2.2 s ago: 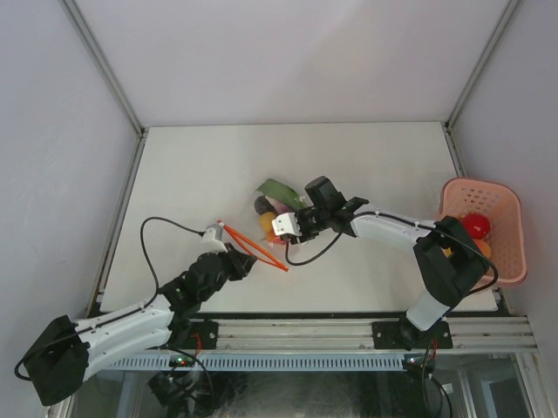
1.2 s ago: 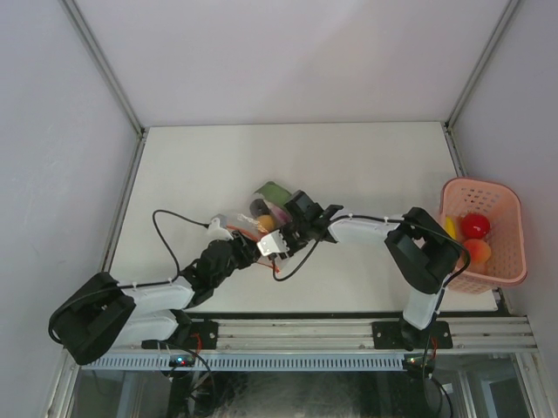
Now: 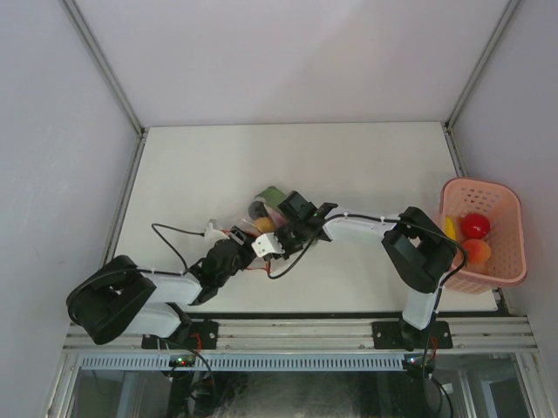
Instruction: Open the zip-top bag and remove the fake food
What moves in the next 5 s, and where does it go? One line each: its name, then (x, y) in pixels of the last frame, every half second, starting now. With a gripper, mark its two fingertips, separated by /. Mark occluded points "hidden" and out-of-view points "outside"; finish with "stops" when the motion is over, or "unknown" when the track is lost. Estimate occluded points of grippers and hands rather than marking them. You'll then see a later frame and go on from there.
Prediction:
red-orange toy fruit: hidden (262, 246) (260, 248) (258, 251) (253, 255) (245, 260) (238, 264) (238, 259) (248, 238) (256, 227) (262, 229)
robot's left gripper: (255, 249)/(266, 238) (254, 247)/(262, 236) (251, 247)/(262, 236) (250, 247)/(261, 237) (246, 249)/(256, 242) (235, 257)/(247, 252) (228, 265)/(241, 260) (229, 257)/(240, 253) (245, 227)/(255, 233) (254, 219)/(264, 231) (260, 221)/(270, 235)
robot's right gripper: (275, 255)/(274, 252) (280, 241)/(277, 234) (270, 243)/(265, 235) (270, 247)/(266, 243) (270, 246)/(268, 242) (272, 243)/(270, 238) (271, 237)/(268, 229) (289, 231)/(284, 209) (279, 219)/(278, 206) (268, 216)/(270, 207) (261, 220)/(263, 212)

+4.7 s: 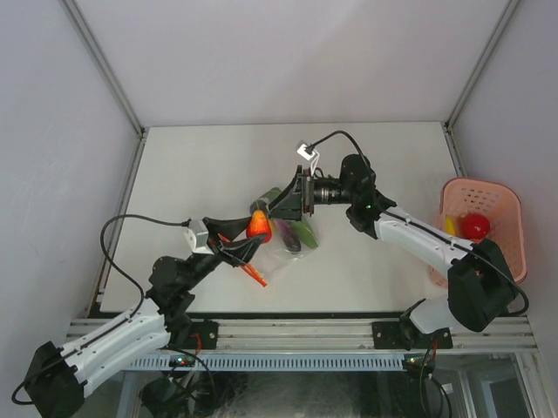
red-orange toy fruit: (259, 226) (263, 231) (264, 233) (263, 233) (270, 228) (292, 208) (326, 189) (369, 180) (412, 180) (452, 188) (459, 212)
robot's left gripper: (256, 219)/(266, 232) (262, 222)/(272, 236) (261, 221)/(271, 234) (256, 217)/(272, 235) (245, 221)/(263, 238) (241, 239)/(259, 247) (227, 248)/(249, 249) (221, 249)/(243, 248) stops
robot's right gripper: (266, 216)/(267, 207) (258, 223)/(261, 216) (256, 224)/(258, 221) (257, 223)/(258, 222) (265, 215)/(266, 213) (288, 196)/(289, 193) (324, 177)/(325, 174) (369, 169)/(372, 165) (413, 166)/(418, 164) (462, 173)/(468, 172) (486, 194)/(493, 193)

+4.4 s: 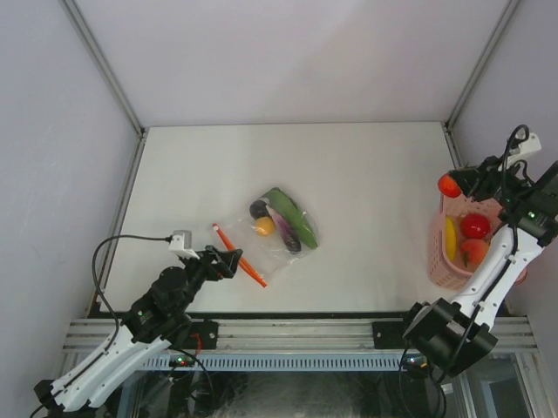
red-orange toy fruit: (451, 184) (458, 207) (465, 231) (471, 252) (468, 260) (466, 265) stops
robot's left gripper: (218, 250)/(239, 249) (219, 251)/(241, 250) (219, 251)/(241, 250) (221, 250)/(242, 250) (222, 250)/(244, 250) (224, 253)/(245, 253) (230, 258)/(235, 258) (233, 261)/(235, 260) (235, 251)/(241, 251) (239, 249)/(246, 250) (243, 256)/(254, 259)
robot's right gripper: (453, 171)/(459, 169) (483, 189)/(490, 188) (486, 215)/(493, 215) (478, 242)/(489, 240) (479, 243)/(493, 239) (436, 210)/(453, 198) (343, 211)/(346, 191) (302, 227)/(293, 210) (270, 222)/(261, 210) (270, 224)/(262, 213) (274, 230)/(268, 224)

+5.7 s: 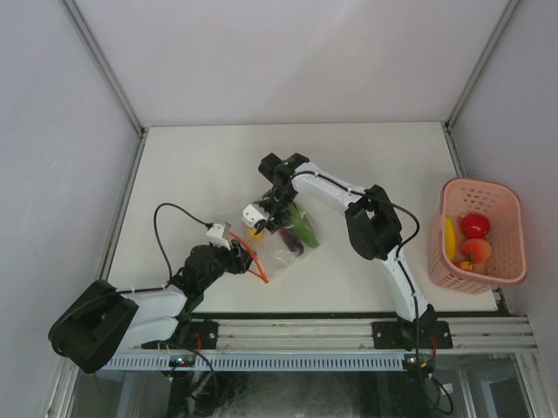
clear zip-top bag with orange seal: (270, 235) (270, 236) (270, 239) (270, 243) (270, 245) (273, 244) (277, 245) stops
yellow-orange toy lemon: (255, 232) (254, 232) (253, 233) hidden (248, 253) (248, 258) (240, 255) (240, 252) (247, 242) (259, 233) (269, 230)
purple toy eggplant: (287, 237) (287, 237) (287, 241) (287, 247) (287, 250) (289, 251) (294, 250) stops
long green toy vegetable: (296, 218) (296, 218) (295, 222) (293, 229) (292, 231) (295, 231) (301, 230) stops
dark round toy fruit: (259, 209) (259, 209) hidden hidden hidden hidden hidden (269, 220) stops
robot's left gripper: (244, 249)/(255, 251) (242, 248)/(254, 250) (237, 246)/(253, 247) (238, 246)/(255, 247) (245, 249)/(256, 250) (244, 251)/(255, 252) (236, 251)/(246, 251) (235, 245)/(245, 245) (246, 233)/(251, 233) (263, 229)/(264, 228) (274, 227)/(273, 221)
robot's right gripper: (272, 233)/(265, 226) (259, 226)/(247, 216) (261, 236)/(251, 229) (256, 243)/(250, 240) (254, 244)/(253, 243) (260, 246)/(259, 246) (268, 239)/(265, 236) (284, 236)/(278, 225) (310, 229)/(307, 202) (303, 232)/(301, 205) (290, 234)/(290, 208)

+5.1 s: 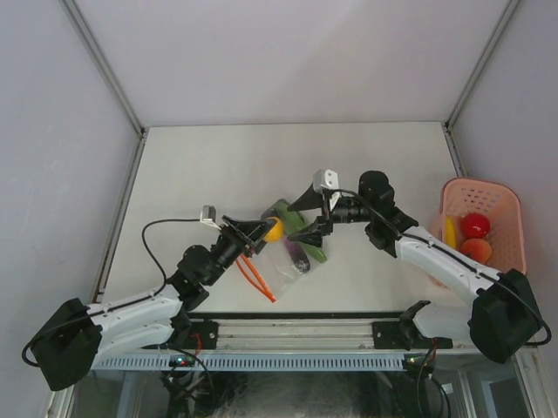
yellow-orange toy lemon: (272, 230) (276, 229) (276, 229) (279, 228) (284, 226) (301, 211) (320, 197) (349, 184) (392, 177) hidden hidden
robot's left gripper: (275, 227)/(275, 220) (278, 226)/(278, 218) (281, 227)/(280, 219) (281, 228)/(280, 219) (280, 228)/(277, 215) (271, 226)/(271, 216) (260, 237)/(273, 232) (248, 241)/(267, 240) (241, 240)/(262, 240) (237, 241)/(259, 241) (236, 243)/(258, 243)
robot's right gripper: (286, 237)/(286, 210) (275, 243)/(276, 217) (270, 242)/(272, 220) (271, 240)/(273, 222) (280, 235)/(281, 218) (297, 219)/(299, 202) (312, 205)/(317, 189) (342, 189)/(350, 173) (386, 181)/(399, 168) (415, 184)/(431, 174) (440, 188)/(459, 181)

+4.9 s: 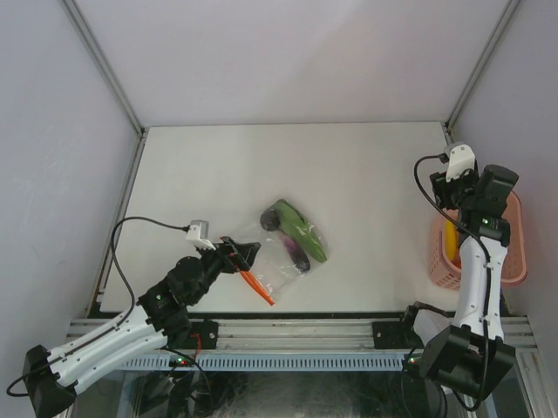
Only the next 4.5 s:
robot's left gripper: (236, 243)/(258, 243) (235, 243)/(257, 243) (234, 247)/(256, 247) (231, 253)/(253, 253) (230, 260)/(249, 258) (232, 265)/(242, 264) (238, 267)/(240, 267) (242, 272)/(242, 272) (246, 269)/(247, 269) (251, 266)/(253, 266)
robot's right gripper: (437, 188)/(455, 180) (458, 194)/(478, 190) (465, 204)/(490, 199) (464, 202)/(494, 196) (420, 185)/(446, 171) (347, 220)/(351, 187) (313, 241)/(302, 218) (302, 244)/(297, 237) stops

